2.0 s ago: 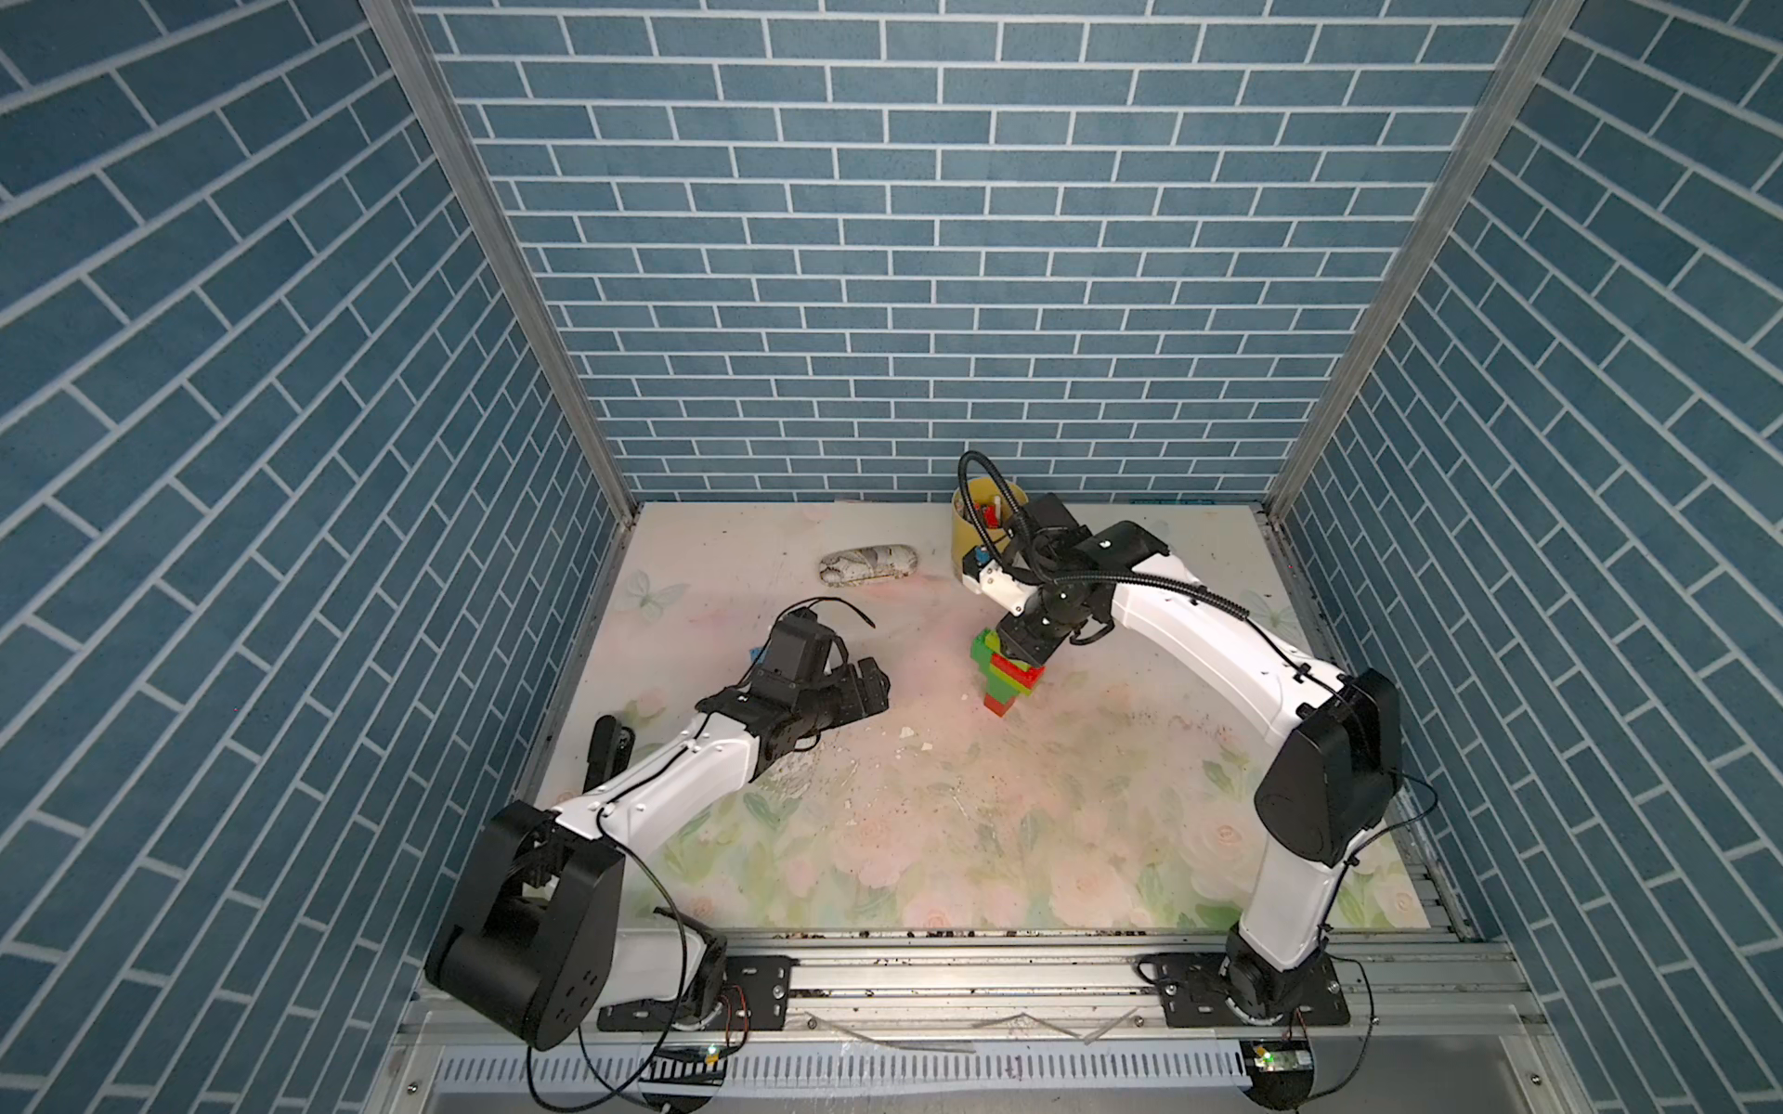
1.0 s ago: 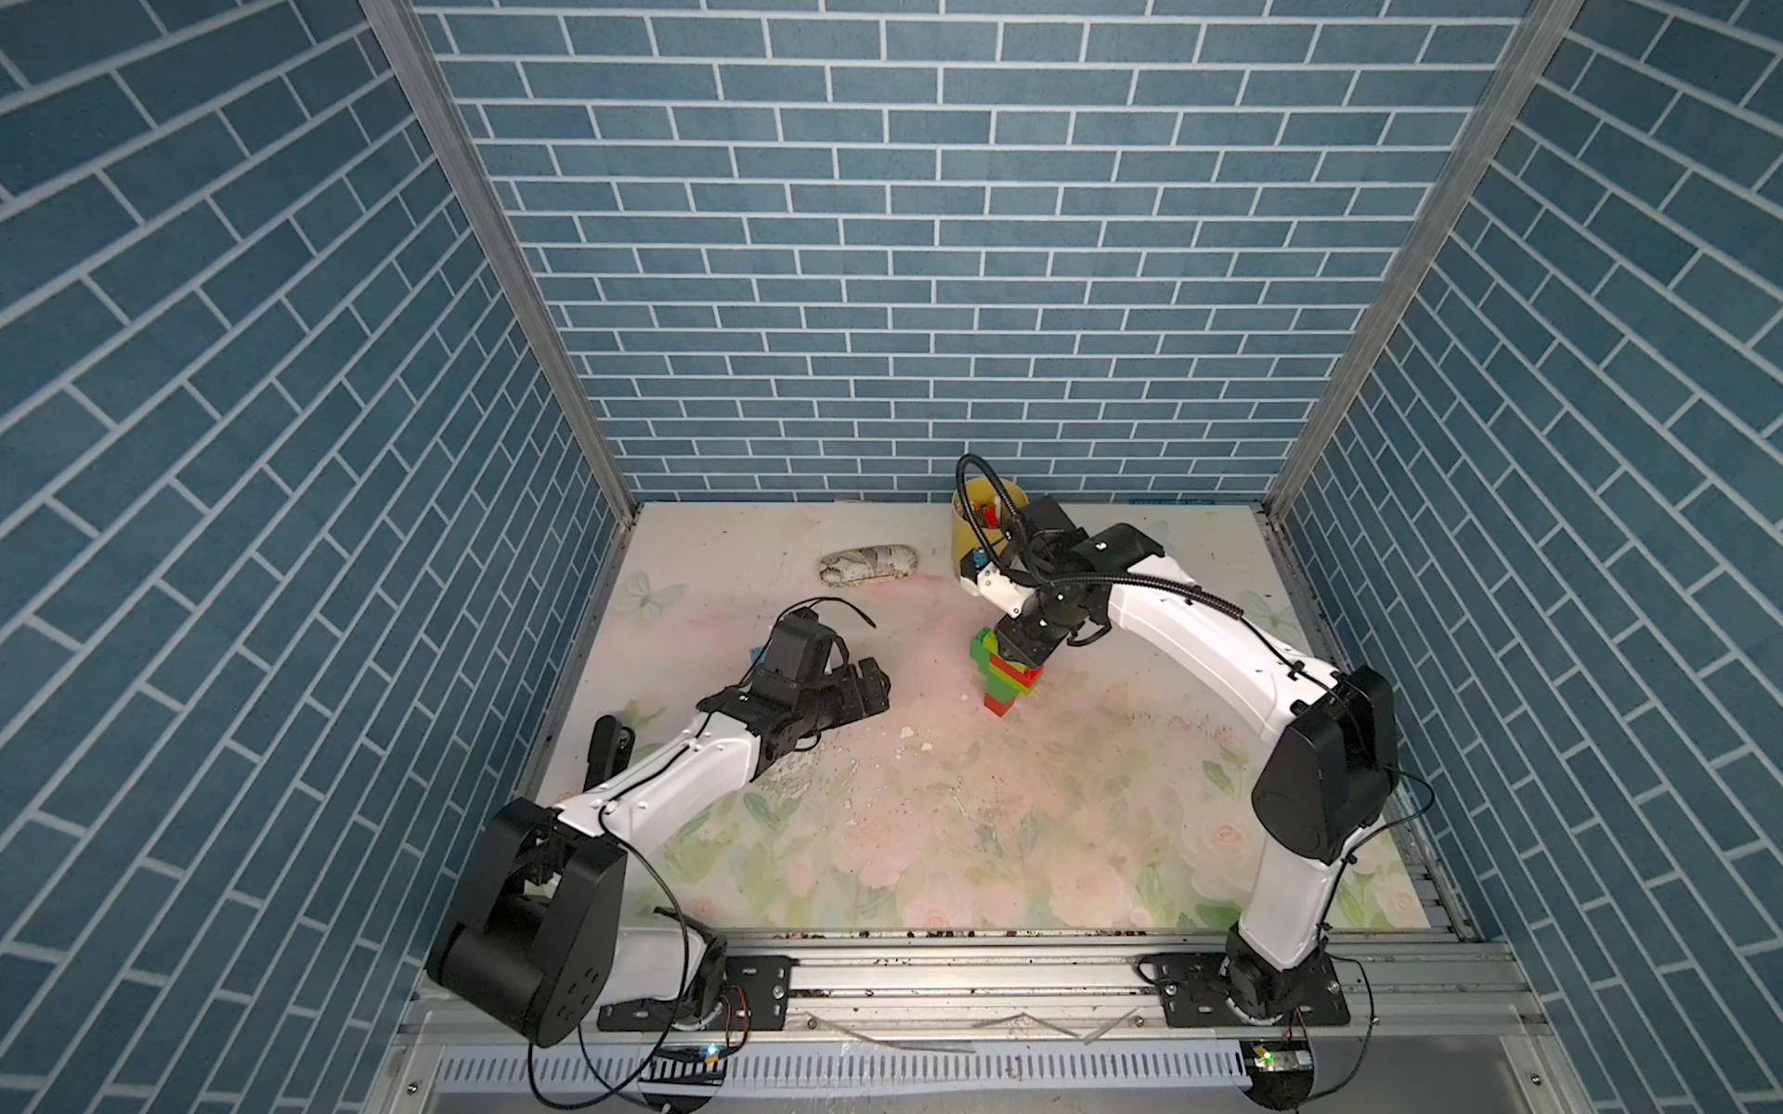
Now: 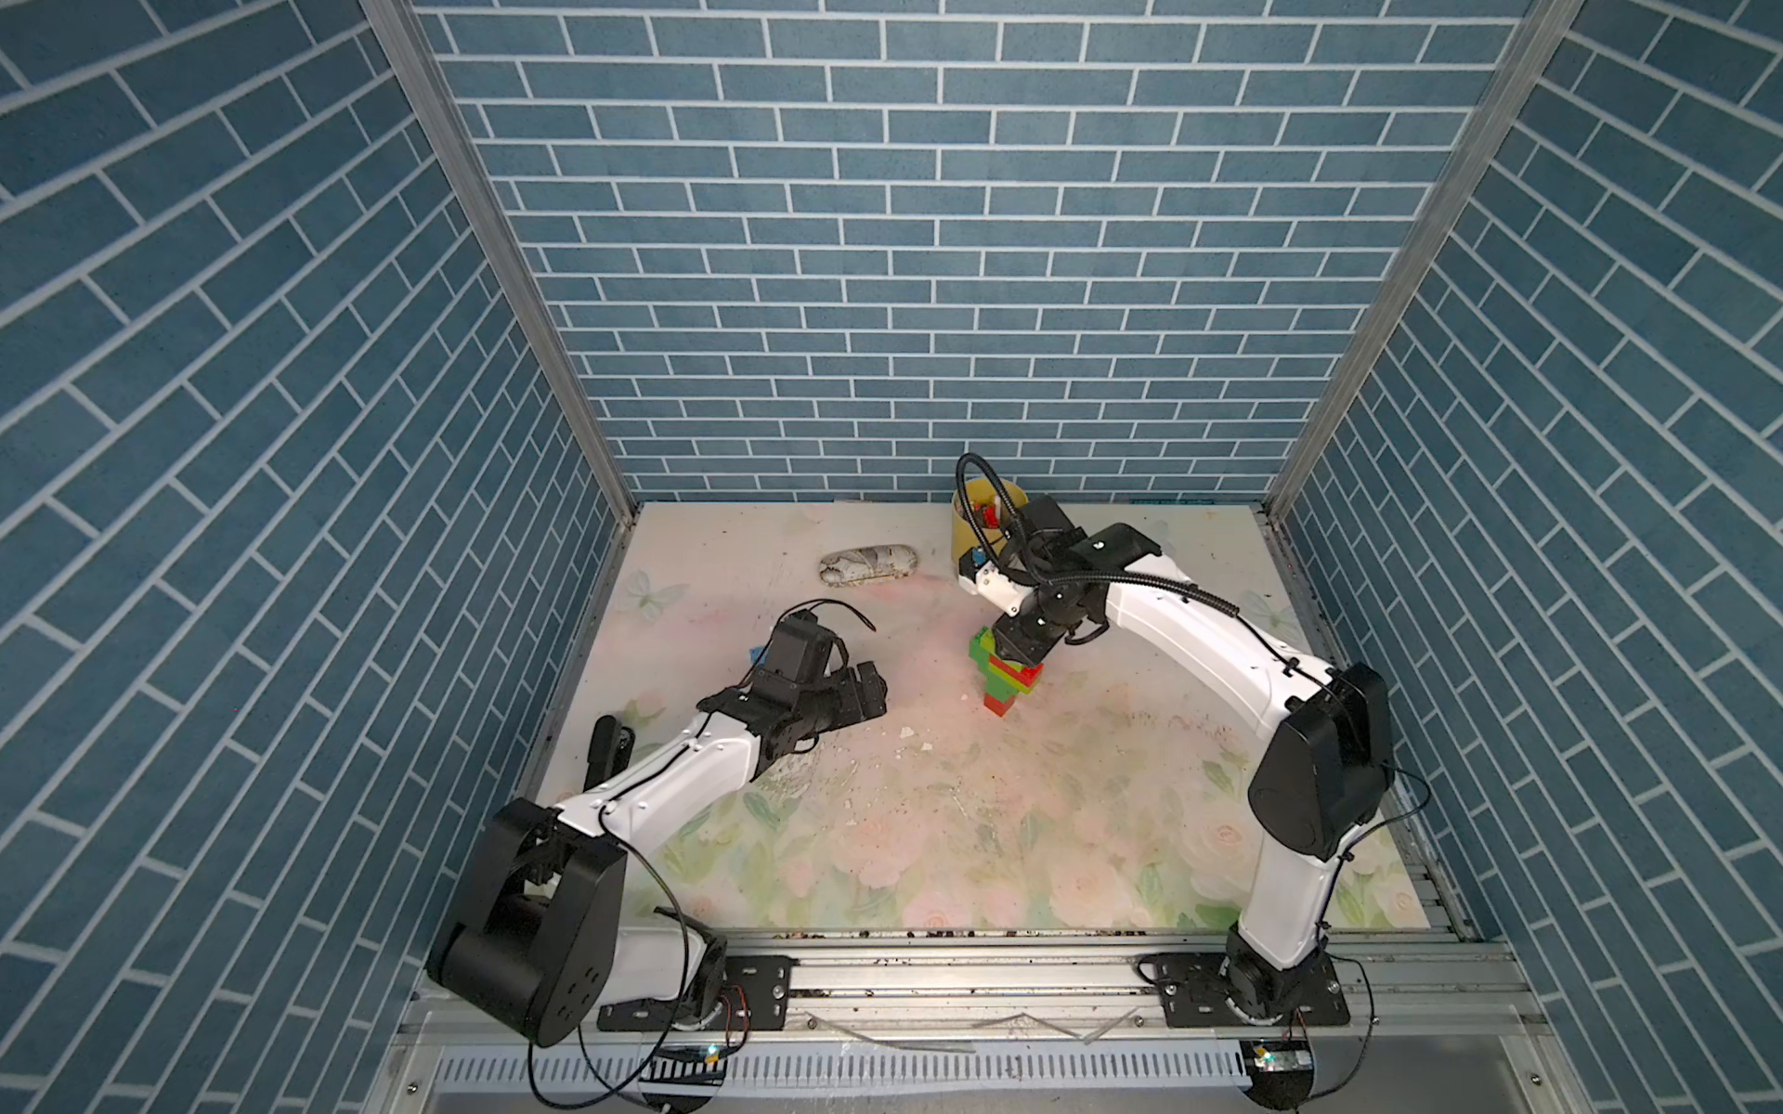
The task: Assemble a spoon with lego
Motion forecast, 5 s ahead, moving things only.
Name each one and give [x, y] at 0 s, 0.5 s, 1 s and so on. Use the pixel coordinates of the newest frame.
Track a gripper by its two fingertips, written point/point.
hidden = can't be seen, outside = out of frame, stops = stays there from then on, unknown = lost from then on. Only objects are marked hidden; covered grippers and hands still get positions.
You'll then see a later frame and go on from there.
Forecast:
small blue lego brick: [761, 657] [761, 657] [761, 657] hidden hidden hidden hidden hidden [875, 746] hidden hidden
robot's left gripper: [827, 705]/[885, 687] [823, 706]/[882, 689] [822, 706]/[881, 688] [796, 697]/[861, 683] [723, 681]/[784, 672] [740, 662]/[778, 653] [813, 706]/[834, 705] [842, 702]/[886, 703] [702, 710]/[746, 688] stops
robot's right gripper: [1001, 656]/[1015, 641] [1007, 659]/[1021, 645] [1006, 671]/[1024, 651] [1002, 681]/[1030, 649] [1008, 656]/[1042, 618] [1013, 655]/[1048, 616] [1022, 649]/[1057, 608] [1010, 679]/[1037, 630] [885, 718]/[898, 673] [862, 745]/[872, 710] [868, 759]/[876, 730]

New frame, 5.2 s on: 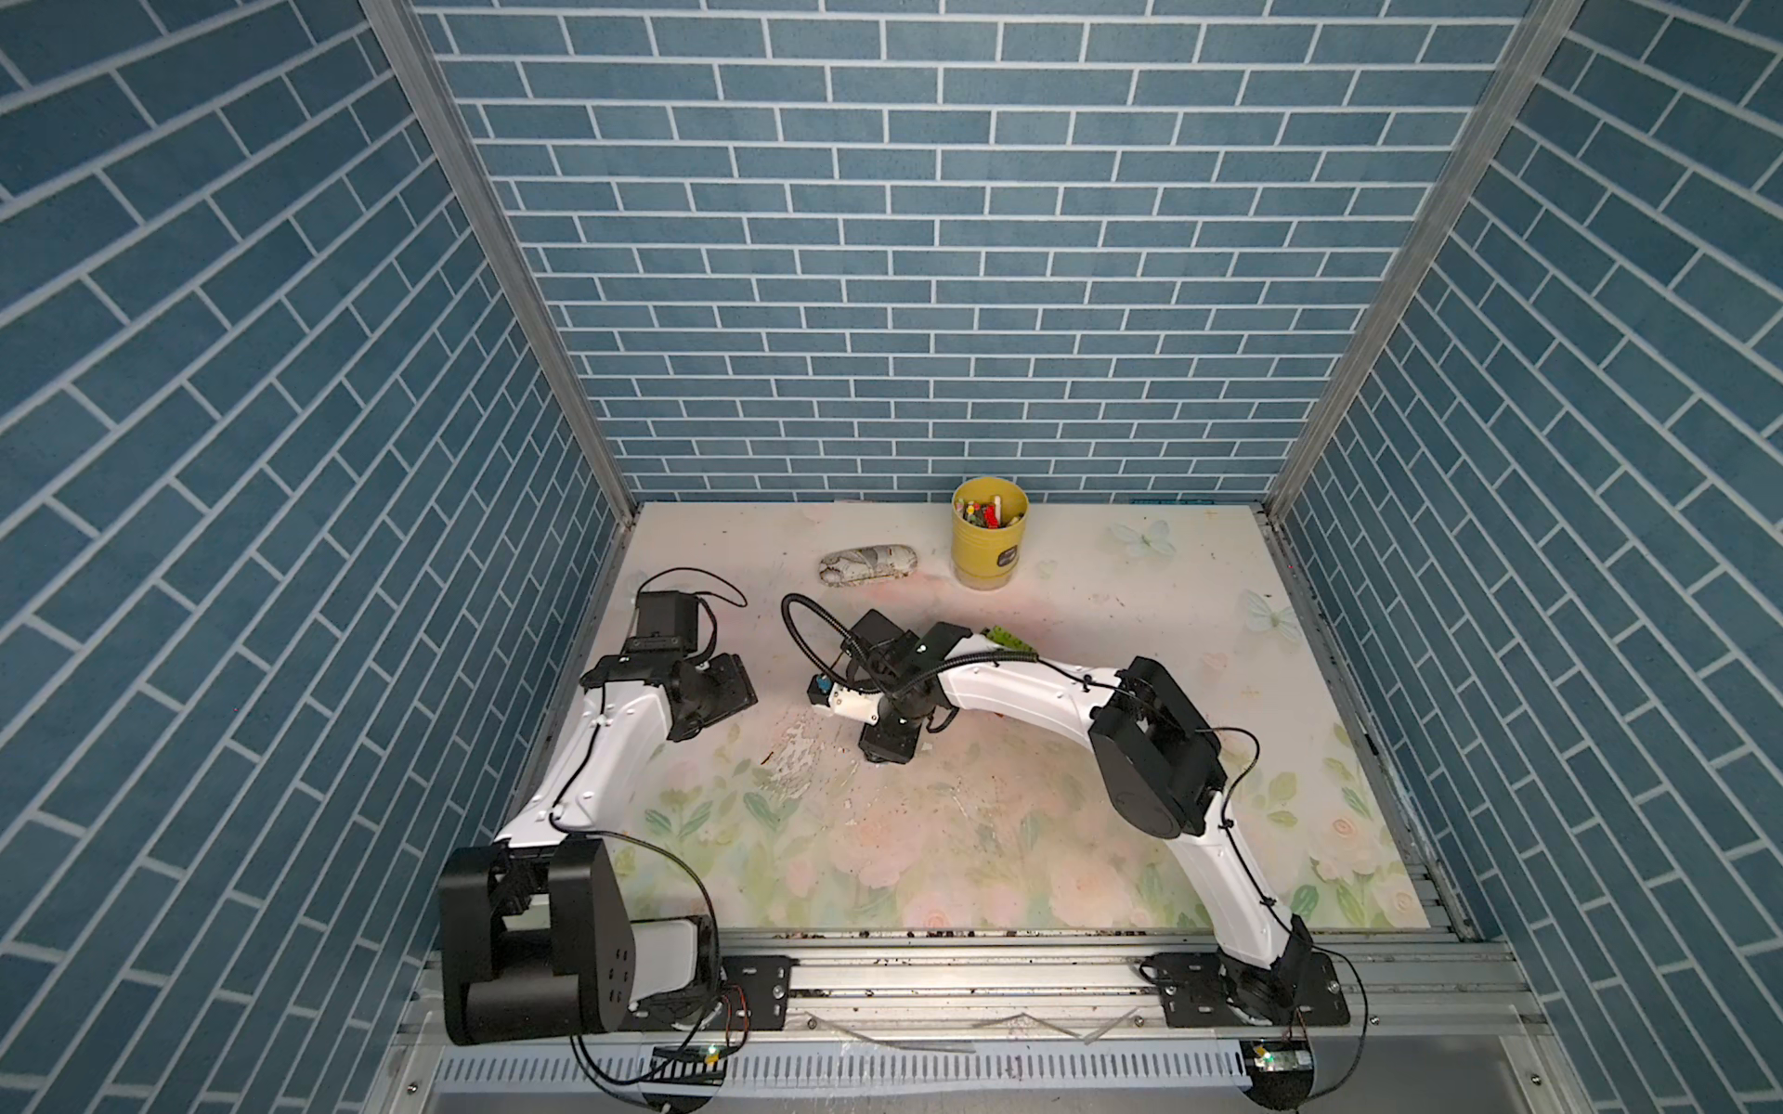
robot's left gripper: [705, 713]/[749, 691] [706, 712]/[750, 690] [776, 700]/[819, 690] [850, 680]/[892, 683] [893, 687]/[931, 705] [901, 682]/[939, 703] [899, 680]/[937, 701] [896, 682]/[934, 704] stops
robot's right gripper: [870, 761]/[878, 732] [874, 758]/[880, 739] [959, 598]/[972, 579] [1019, 635]/[1032, 617] [1012, 642]/[1024, 625] [1008, 648]/[1021, 631] [1007, 647]/[1019, 630] [1009, 650]/[1021, 634] [1007, 670]/[1023, 648] stops

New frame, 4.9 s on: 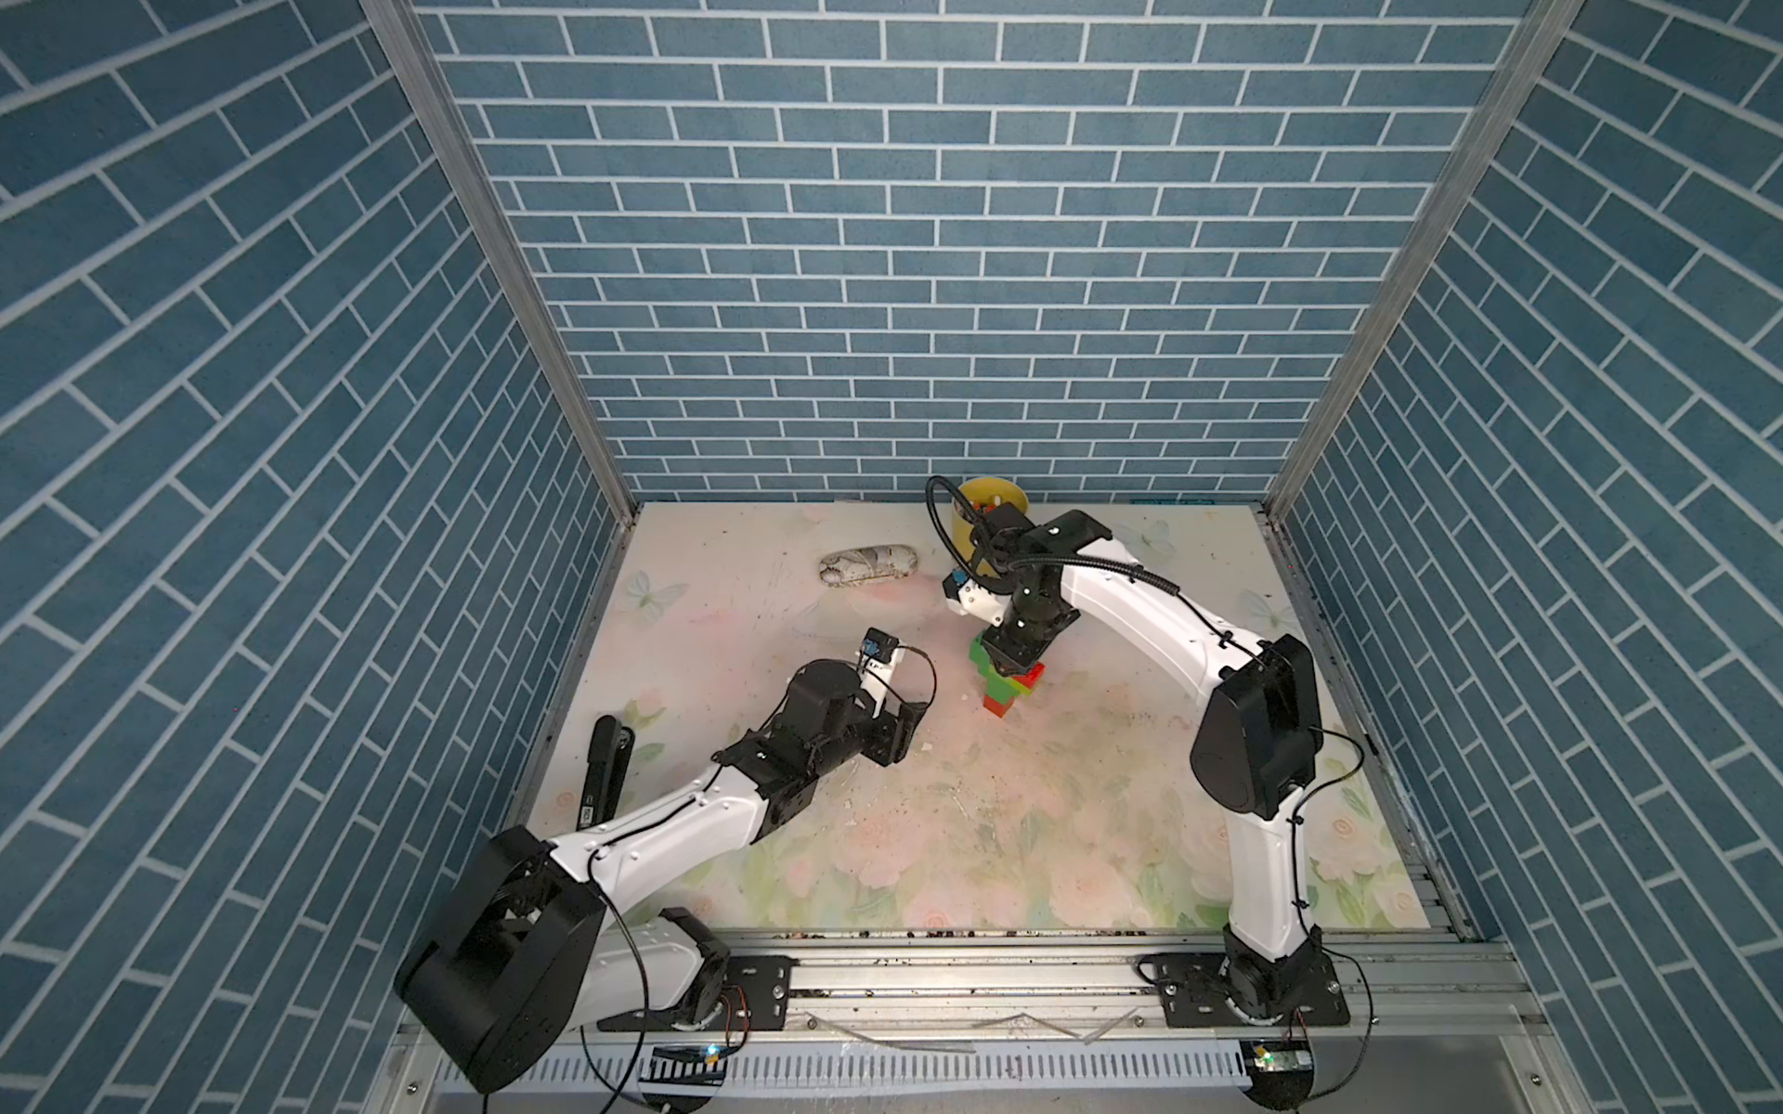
green and red lego assembly: [1006, 671] [996, 668] [973, 656] [955, 649] [952, 653] [956, 658] [981, 662] [982, 661] [992, 667] [1006, 674] [1006, 674]
robot's left gripper: [886, 687]/[926, 708] [880, 675]/[922, 697] [872, 630]/[917, 651] [868, 637]/[912, 655] [881, 627]/[924, 644] [890, 627]/[931, 644] [900, 603]/[951, 613] [929, 616]/[974, 619] [952, 663]/[998, 668] [970, 684]/[1023, 695] [691, 642]/[766, 633]
robot's right gripper: [1002, 672]/[1015, 655] [1014, 658]/[1029, 650] [992, 646]/[999, 648] [972, 643]/[976, 648] [966, 649]/[969, 654] [963, 639]/[970, 658] [988, 652]/[1032, 666] [1030, 654]/[1076, 669] [1098, 621]/[1153, 632] [1162, 618]/[1231, 627] [1211, 680]/[1282, 701]

